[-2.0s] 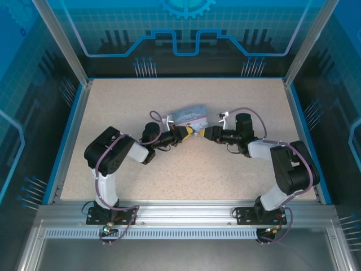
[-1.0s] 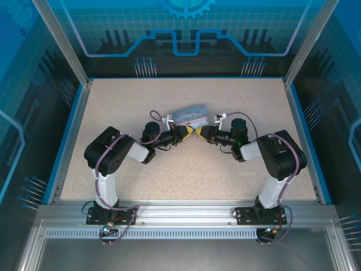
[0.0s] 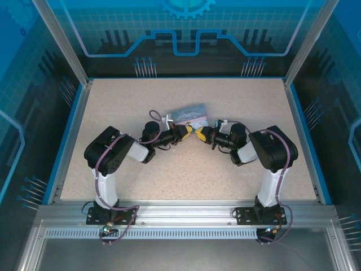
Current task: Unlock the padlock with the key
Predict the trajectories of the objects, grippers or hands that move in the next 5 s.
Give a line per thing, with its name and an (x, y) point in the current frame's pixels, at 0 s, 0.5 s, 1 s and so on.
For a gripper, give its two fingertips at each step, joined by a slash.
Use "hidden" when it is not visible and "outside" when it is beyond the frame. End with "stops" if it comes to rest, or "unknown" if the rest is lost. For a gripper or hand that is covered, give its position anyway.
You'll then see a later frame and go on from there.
robot's left gripper: (191, 131)/(191, 130) (189, 130)/(190, 129) (190, 130)/(190, 130) (190, 130)/(190, 130) (189, 131)/(189, 131) (189, 131)/(189, 131) (188, 132)/(188, 131) (188, 132)/(188, 131) (188, 132)/(188, 131) (187, 133)/(188, 130) (183, 136)/(185, 131)
robot's right gripper: (197, 132)/(197, 132) (194, 131)/(194, 131) (195, 131)/(196, 137) (205, 135)/(210, 138) (195, 141)/(205, 137) (191, 148)/(197, 134) (189, 139)/(193, 130) (189, 137)/(191, 130) (190, 134)/(191, 131) (191, 133)/(192, 131) (194, 135)/(194, 134)

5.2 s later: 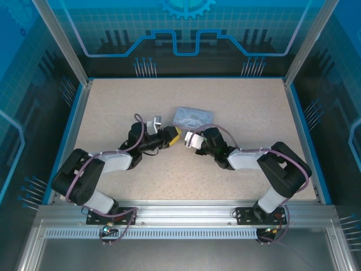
small blue padlock: (190, 134) (191, 134) (193, 137) (195, 138) (195, 137) (193, 137) (191, 137) (189, 140) (196, 140) (197, 139) (198, 137)
robot's left gripper: (178, 136)/(181, 132) (169, 115)/(173, 111) (170, 101)/(178, 99) (189, 111)/(197, 111) (190, 116)/(198, 116) (188, 115)/(196, 115) (183, 116)/(190, 114) (179, 116)/(186, 115) (177, 119)/(184, 117) (177, 122)/(184, 119) (177, 124)/(183, 121)
robot's right gripper: (194, 137)/(194, 137) (195, 137)/(195, 137) (198, 138)/(198, 138) (203, 140)/(203, 140) (203, 139)/(203, 139) (200, 142)/(201, 141) (195, 144)/(196, 143) (192, 149)/(192, 148) (198, 145)/(199, 145) (198, 144)/(199, 144) (199, 142)/(199, 142)

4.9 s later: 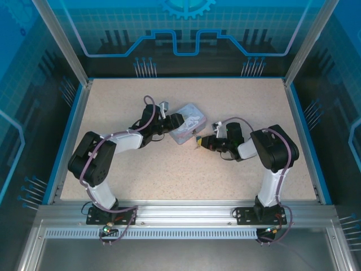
blue and pink tin box: (188, 124) (186, 124) (184, 124) (182, 124) (181, 124) (180, 124) stops
small blue padlock: (198, 138) (199, 136) (198, 134) (199, 130) (201, 126) (204, 122) (215, 121) (219, 122) (217, 124) stops
small metal key: (197, 146) (198, 145) (198, 143) (198, 139) (199, 134) (202, 130) (214, 128) (219, 128) stops
robot's left gripper: (177, 124)/(183, 120) (177, 127)/(184, 123) (178, 127)/(184, 123) (178, 127)/(184, 123) (178, 127)/(184, 123) (175, 128)/(184, 123) (169, 116)/(181, 113) (161, 117)/(175, 115) (143, 121)/(159, 119) (140, 124)/(157, 121) (129, 123)/(148, 118)
robot's right gripper: (199, 142)/(199, 142) (200, 140)/(200, 140) (198, 138)/(198, 138) (197, 136)/(197, 136) (197, 129)/(197, 129) (205, 127)/(205, 127) (216, 124)/(216, 124) (224, 136)/(225, 136) (217, 128)/(217, 128) (216, 128)/(219, 129) (226, 117)/(235, 119)

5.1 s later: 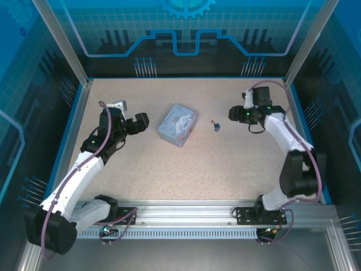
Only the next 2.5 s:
robot's left gripper: (125, 122)/(144, 117) (107, 134)/(128, 129) (106, 141)/(125, 137) (113, 130)/(132, 128) (119, 126)/(137, 126) (119, 125)/(137, 125)
robot's right gripper: (231, 116)/(240, 117) (253, 129)/(269, 135) (248, 134)/(266, 137) (236, 129)/(254, 128) (234, 126)/(252, 124) (234, 127)/(252, 124)

